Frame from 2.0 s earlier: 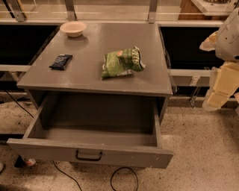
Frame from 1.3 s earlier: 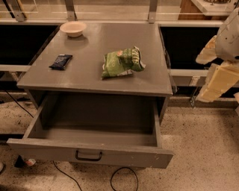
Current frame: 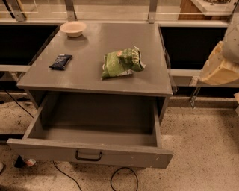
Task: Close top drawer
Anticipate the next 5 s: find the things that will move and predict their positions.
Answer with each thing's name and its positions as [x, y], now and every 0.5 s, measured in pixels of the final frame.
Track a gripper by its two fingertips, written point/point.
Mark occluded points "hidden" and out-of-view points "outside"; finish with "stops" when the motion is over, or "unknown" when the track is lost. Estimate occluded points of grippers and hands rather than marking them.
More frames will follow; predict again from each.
robot gripper with yellow fingers: [200, 75]/[201, 80] [206, 94]/[207, 100] [207, 109]/[207, 115] [204, 122]/[205, 127] [204, 126]/[205, 132] [200, 147]/[201, 154] [193, 173]/[195, 180] [186, 176]/[188, 183] [177, 180]/[179, 187] [166, 183]/[169, 190] [156, 185]/[158, 190]

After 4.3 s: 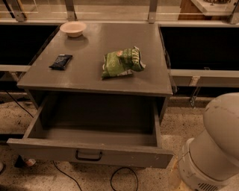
gray drawer with black handle: [93, 129] [93, 129] [93, 129] [93, 129] [93, 129] [93, 129] [94, 128] [94, 126] [95, 123] [95, 122] [95, 120]
robot gripper with yellow fingers: [170, 183]/[172, 190] [159, 185]/[162, 190] [149, 187]/[151, 190] [144, 185]/[146, 190] [135, 181]/[136, 187] [130, 174]/[131, 179] [125, 169]/[126, 174] [121, 166]/[122, 171] [121, 164]/[122, 169] [120, 160]/[121, 165] [119, 156]/[120, 160]

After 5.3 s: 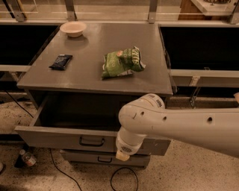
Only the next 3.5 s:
gray drawer with black handle: [96, 119] [96, 116] [97, 113] [97, 111] [97, 110] [97, 109] [97, 109] [99, 103]
robot gripper with yellow fingers: [118, 153]/[119, 157] [118, 151]/[119, 156] [116, 146]/[117, 150] [114, 141]/[115, 145] [112, 137]/[114, 141] [112, 137]/[114, 141] [112, 137]/[114, 141] [108, 152]/[110, 155]

